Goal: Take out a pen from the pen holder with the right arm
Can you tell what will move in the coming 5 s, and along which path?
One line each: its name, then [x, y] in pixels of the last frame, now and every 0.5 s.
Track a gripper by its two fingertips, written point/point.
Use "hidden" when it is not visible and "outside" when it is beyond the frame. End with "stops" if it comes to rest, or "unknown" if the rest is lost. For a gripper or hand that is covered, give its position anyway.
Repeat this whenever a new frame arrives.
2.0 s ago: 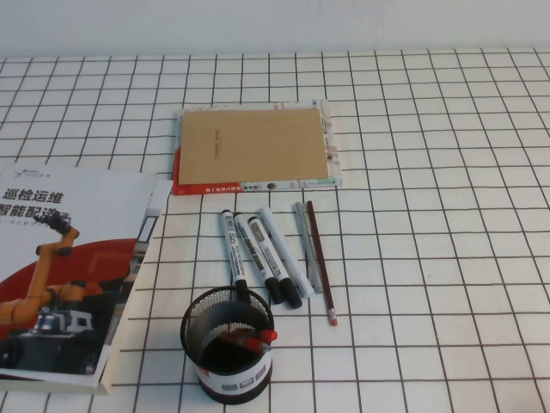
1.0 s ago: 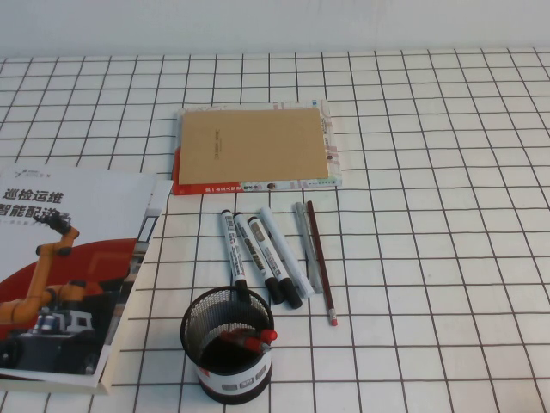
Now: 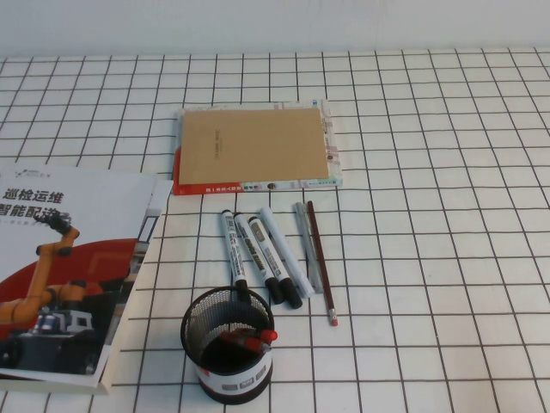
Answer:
black robot gripper: outside outside outside outside outside [333, 307]/[323, 320] [313, 331]/[290, 361] [293, 347]/[261, 388] [271, 351]/[240, 392] [280, 343]/[248, 380] [266, 341]/[235, 376]

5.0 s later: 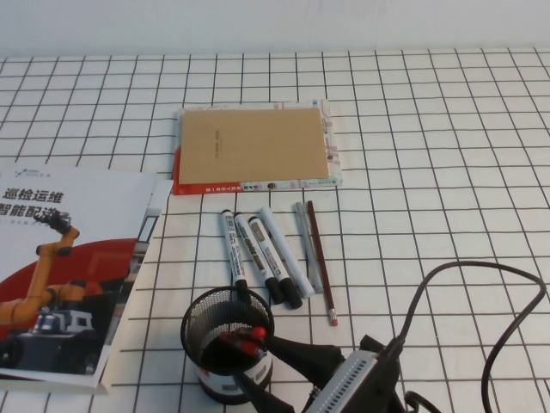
red pen with silver clicker: [238, 343] [236, 343] [239, 343] [249, 339] [250, 343] [250, 343] [250, 343] [250, 343] [247, 346] [239, 352] [236, 353]
red pen with red end: [247, 333] [244, 334] [249, 336] [260, 329] [258, 334] [258, 334] [258, 334] [258, 334] [255, 336] [250, 341] [252, 342]
black robot gripper: [266, 341]/[235, 376] [258, 338]/[231, 369] [263, 326]/[238, 349] [289, 305]/[261, 325] [304, 291]/[266, 317] [315, 341]/[283, 376] [296, 358]/[267, 394] [287, 347]/[259, 380] [282, 344]/[255, 374] [264, 355]/[241, 383] [249, 347]/[236, 376]

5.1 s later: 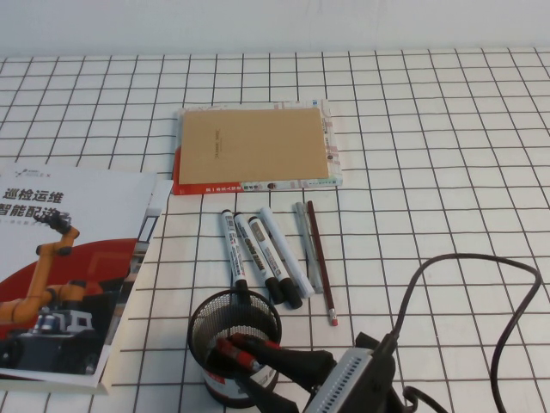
red pen with silver clicker: [235, 353] [236, 353] [240, 352] [240, 352] [246, 348] [249, 330] [273, 295] [333, 243] [384, 227] [391, 256] [397, 285]
red pen with red end: [253, 342] [254, 342] [257, 339] [255, 341] [259, 334] [244, 349] [233, 354] stops
black robot gripper: [247, 344]/[235, 374] [241, 342]/[235, 367] [242, 340]/[237, 360] [242, 340]/[235, 354] [257, 332]/[248, 343] [263, 310]/[250, 317] [292, 275]/[275, 287] [356, 223]/[342, 232] [413, 204]/[403, 208] [415, 223]/[405, 224] [418, 241]/[408, 240]

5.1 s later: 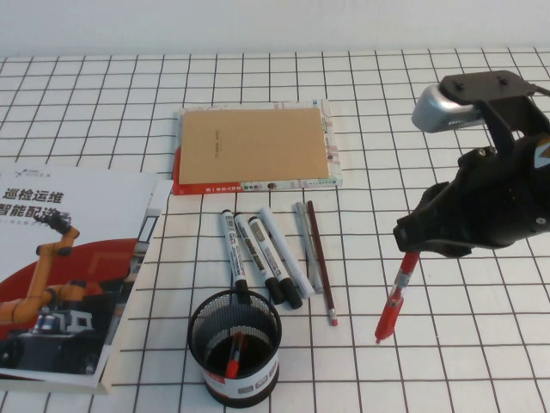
red pen with silver clicker: [399, 291] [371, 272] [344, 253] [344, 265] [344, 275] [335, 271] stops
black robot gripper: [418, 244]/[408, 244] [386, 227]/[374, 227] [354, 209]/[339, 211] [349, 219]/[333, 222] [344, 227]/[327, 230] [342, 215]/[326, 216] [353, 199]/[344, 199] [467, 231]/[451, 231] [548, 292]/[535, 293] outside outside

